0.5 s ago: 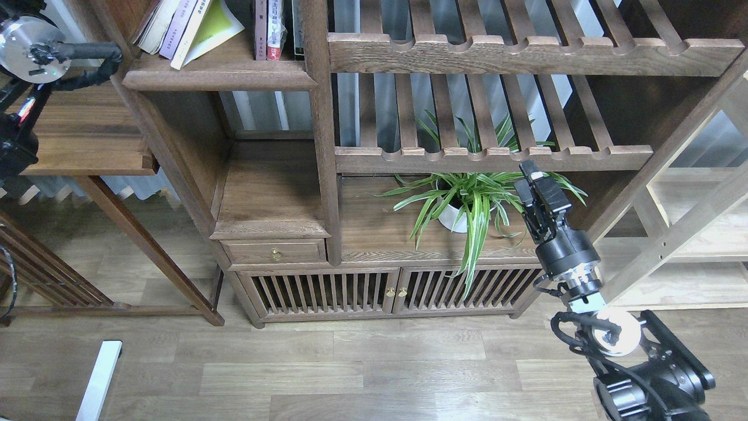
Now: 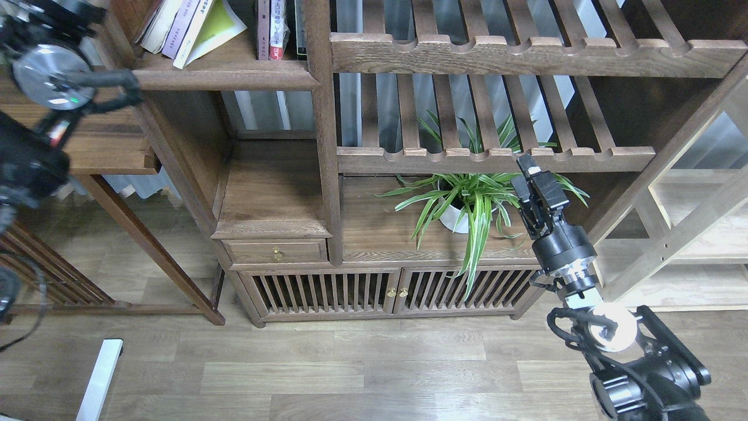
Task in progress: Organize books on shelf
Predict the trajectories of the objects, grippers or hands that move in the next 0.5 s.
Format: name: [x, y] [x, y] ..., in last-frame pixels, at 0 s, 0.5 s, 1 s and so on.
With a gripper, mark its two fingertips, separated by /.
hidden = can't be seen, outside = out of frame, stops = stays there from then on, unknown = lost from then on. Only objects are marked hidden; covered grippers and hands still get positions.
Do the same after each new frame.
robot's right gripper: [536, 161]/[498, 174] [517, 120]/[478, 134]

